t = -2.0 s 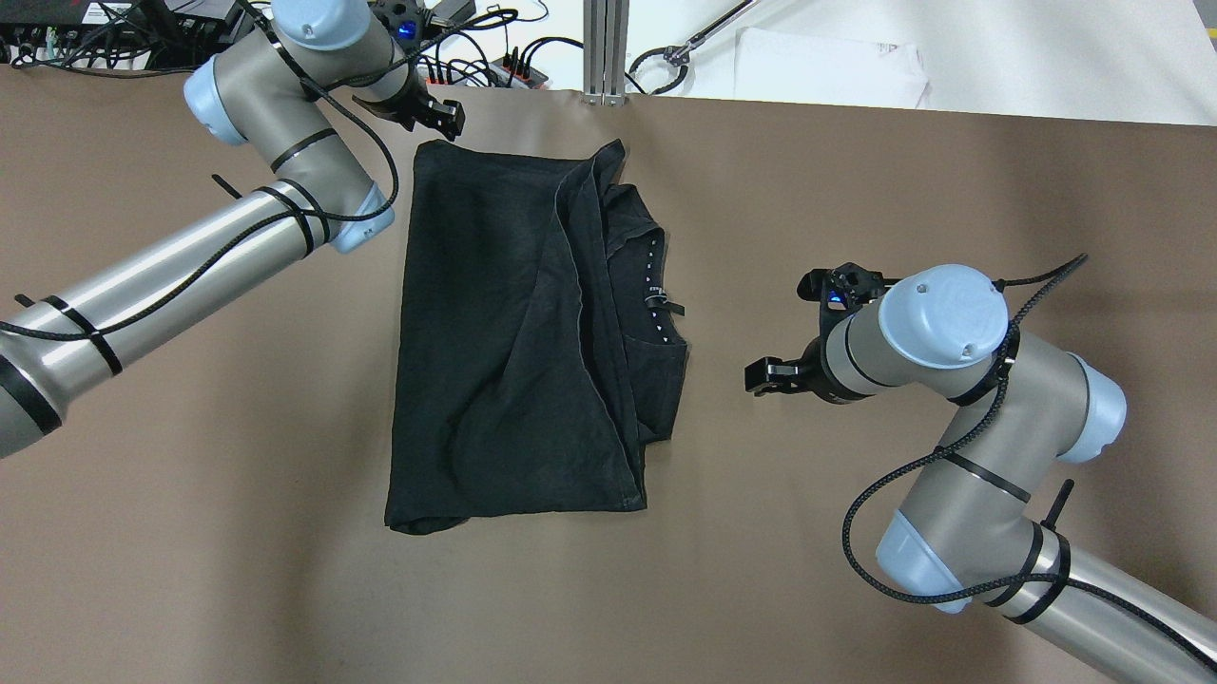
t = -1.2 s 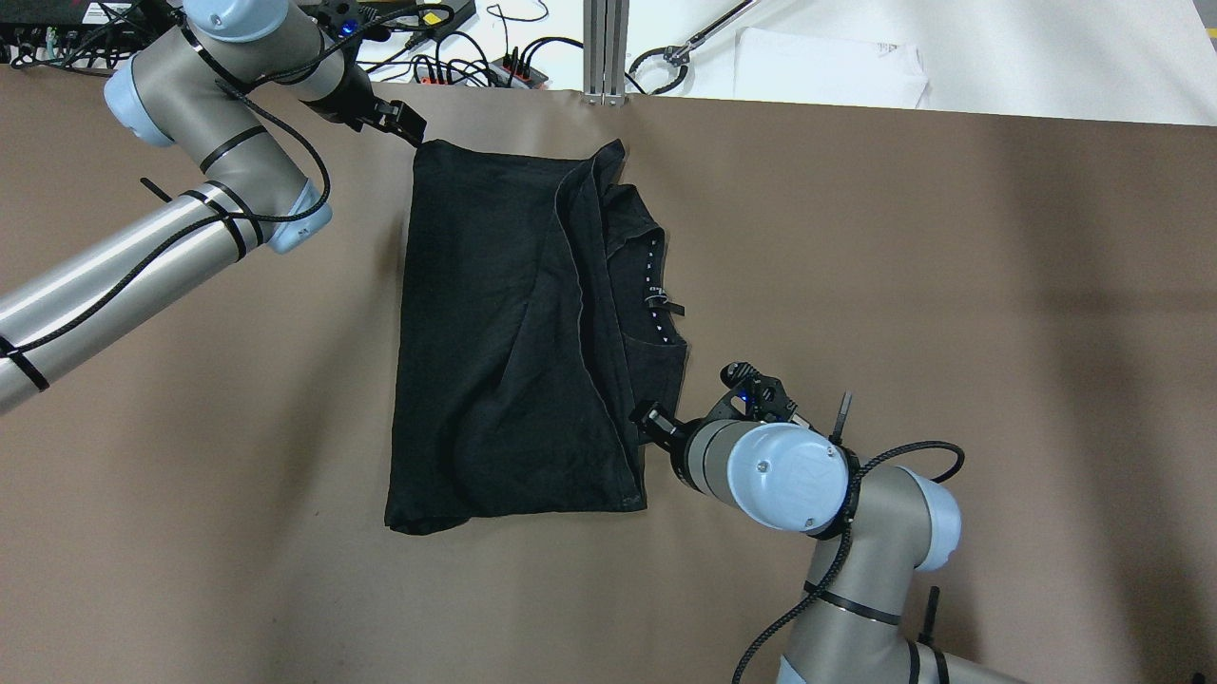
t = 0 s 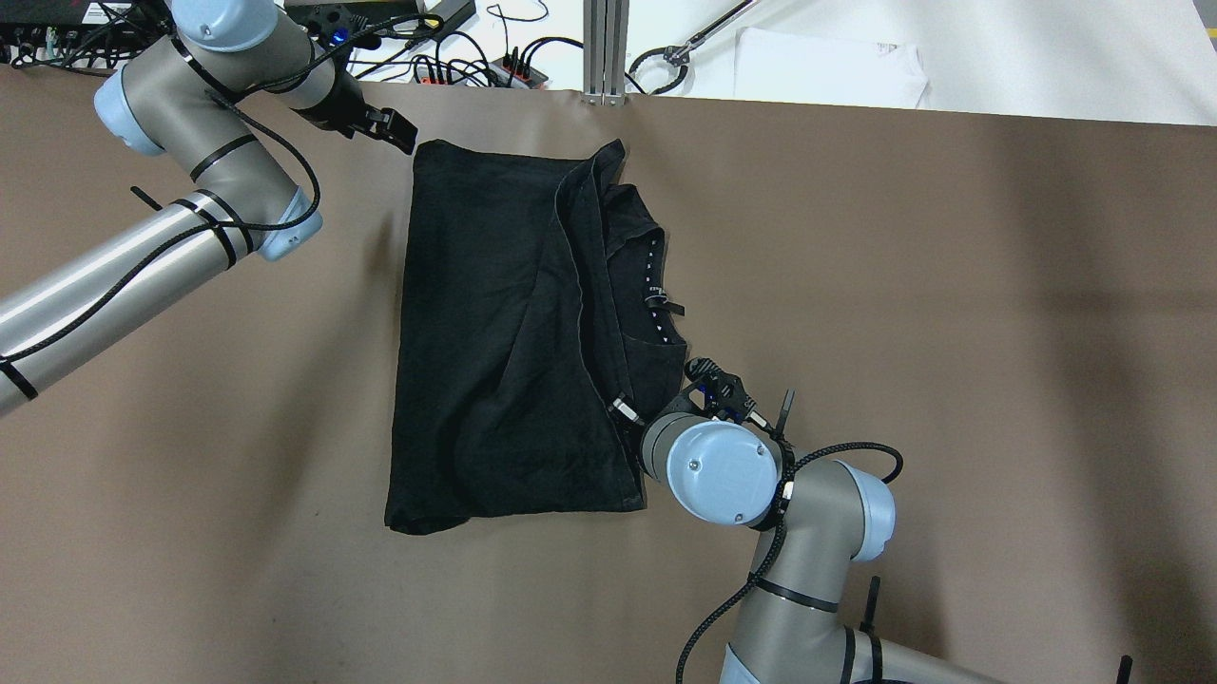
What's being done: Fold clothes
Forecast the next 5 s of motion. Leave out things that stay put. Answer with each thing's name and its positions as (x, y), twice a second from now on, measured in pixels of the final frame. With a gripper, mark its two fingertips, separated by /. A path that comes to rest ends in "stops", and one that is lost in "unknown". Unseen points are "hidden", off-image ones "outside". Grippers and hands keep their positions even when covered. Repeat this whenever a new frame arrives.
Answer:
black garment: (530, 332) (544, 355) (557, 378) (557, 397) stops
robot's right gripper: (628, 421)/(652, 443) (640, 438)/(641, 439) (670, 484)/(670, 485) (660, 515)/(668, 520) (637, 493)/(687, 518) (622, 457)/(671, 480) (607, 422)/(665, 442) (611, 420)/(657, 435) (618, 423)/(653, 435) (627, 429)/(640, 433) (635, 435)/(635, 435)

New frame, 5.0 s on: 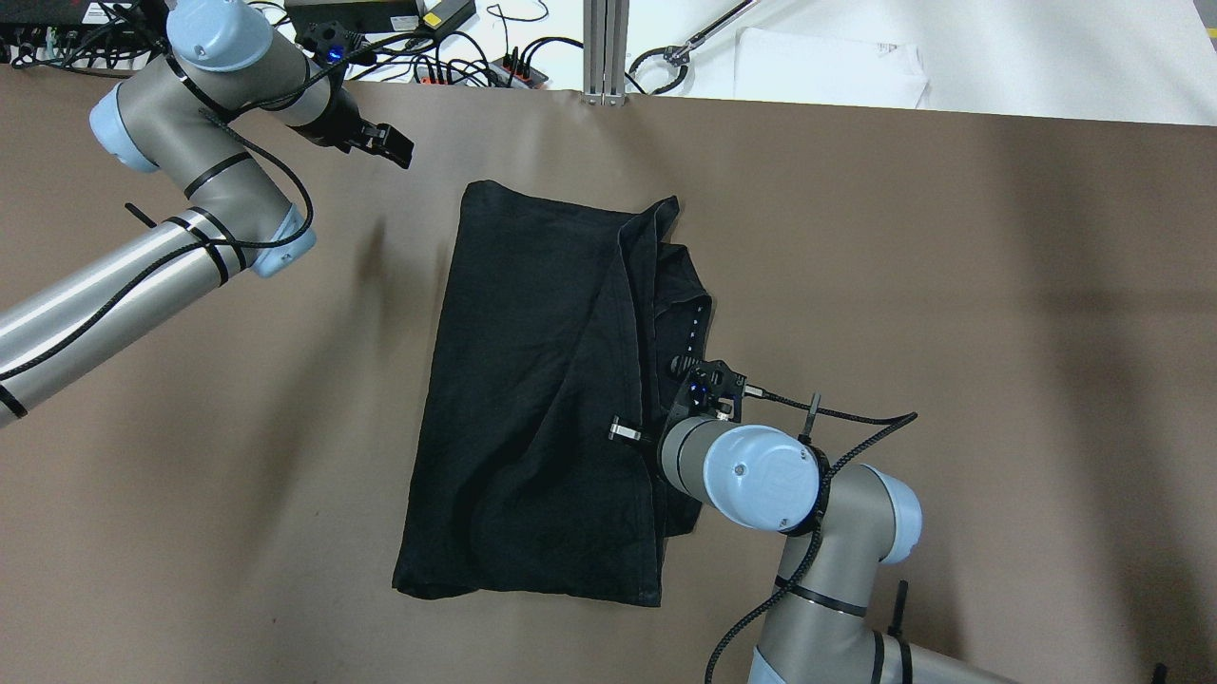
robot's left gripper: (355, 149)/(409, 163) (355, 149)/(409, 163) (355, 149)/(409, 163) (351, 163)/(407, 171) (328, 291)/(382, 285) (333, 448)/(383, 428) (386, 556)/(433, 530) (397, 576)/(443, 552) (418, 566)/(438, 556) (431, 561)/(433, 560) (439, 564)/(440, 563)
robot's right gripper: (636, 436)/(636, 436) (664, 461)/(665, 462) (665, 484)/(666, 484) (632, 465)/(680, 483) (630, 454)/(688, 483) (634, 441)/(690, 474) (637, 436)/(692, 470) (637, 435)/(692, 470) (638, 435)/(693, 470) (640, 442)/(694, 479) (651, 517)/(706, 554)

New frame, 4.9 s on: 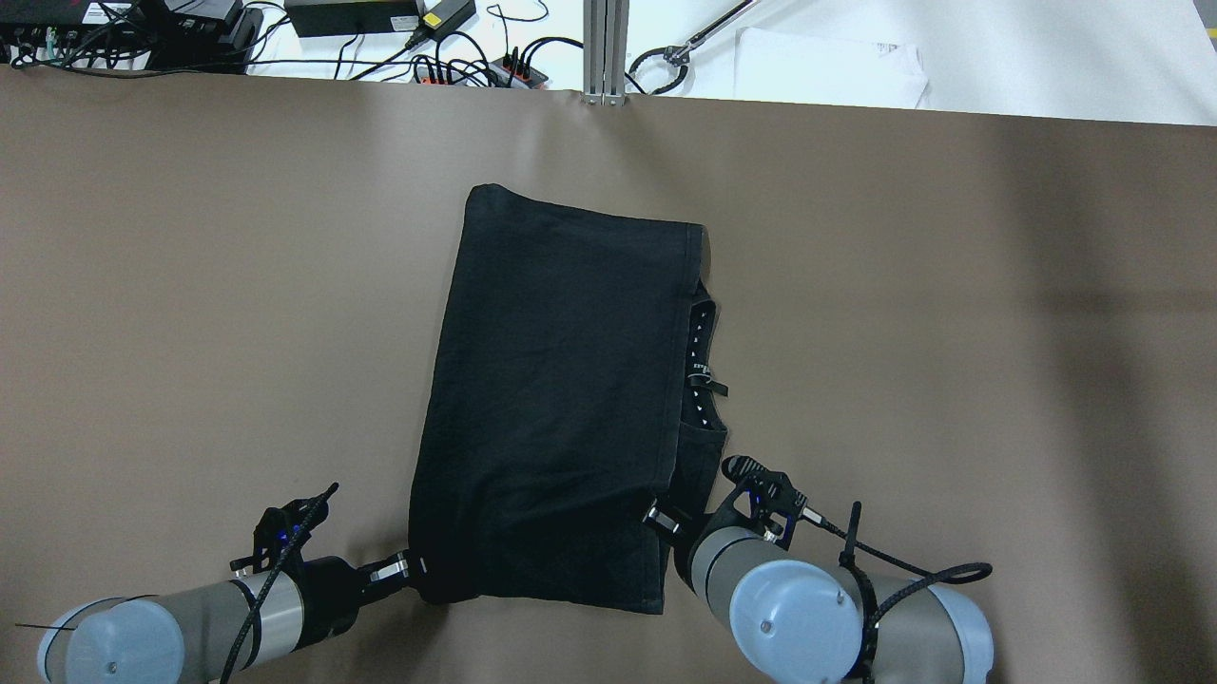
black garment: (565, 405) (565, 405) (565, 405) (565, 405) (565, 405) (565, 405) (566, 405) (574, 428) (587, 472) (596, 412) (601, 389)
robot's left gripper: (439, 563)/(440, 563) (439, 564)/(441, 563) (439, 564)/(440, 563) (439, 564)/(440, 563) (439, 564)/(440, 563) (439, 564)/(440, 563) (442, 562)/(443, 561) (449, 562)/(451, 561) (442, 591)/(444, 590) (479, 430)/(482, 429) (483, 324)/(485, 323)
robot's right gripper: (650, 508)/(705, 546) (654, 527)/(705, 560) (648, 524)/(681, 547) (651, 527)/(679, 547) (656, 533)/(664, 539) (657, 535)/(661, 538) (658, 535)/(660, 536) (657, 541)/(658, 543) (674, 606)/(676, 607) (704, 478)/(706, 479) (722, 369)/(723, 371)

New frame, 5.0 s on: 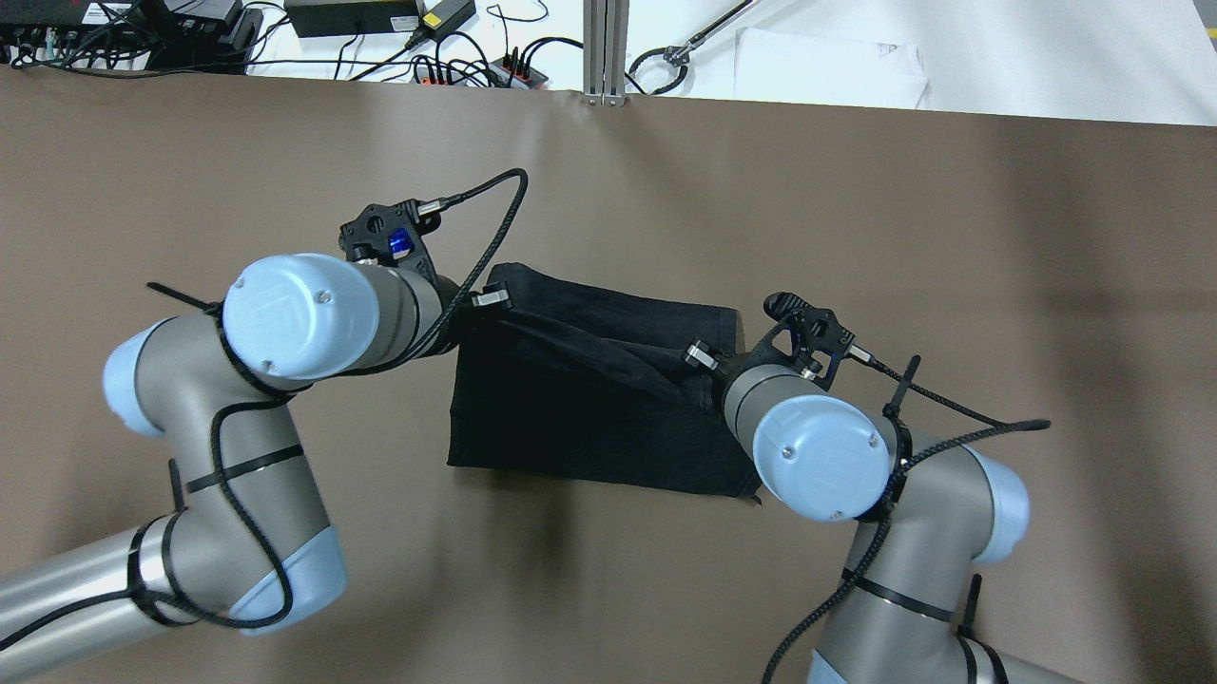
black garment: (601, 388) (607, 378) (612, 367) (606, 355) (603, 355) (599, 355) (600, 352) stops
robot's left gripper: (484, 317)/(486, 316) (504, 272)/(506, 271) (513, 254)/(527, 251) (484, 231)/(544, 216) (469, 227)/(533, 210) (456, 234)/(520, 218) (448, 239)/(510, 223) (445, 239)/(508, 223) (446, 239)/(508, 223) (435, 235)/(497, 220) (256, 202)/(321, 208)
robot's right gripper: (721, 364)/(723, 366) (713, 341)/(715, 342) (725, 319)/(734, 324) (694, 277)/(745, 312) (656, 340)/(691, 370) (658, 371)/(679, 388) (685, 350)/(686, 350) (699, 305)/(700, 305) (723, 249)/(728, 253) (713, 231)/(763, 253) (837, 271)/(902, 270)

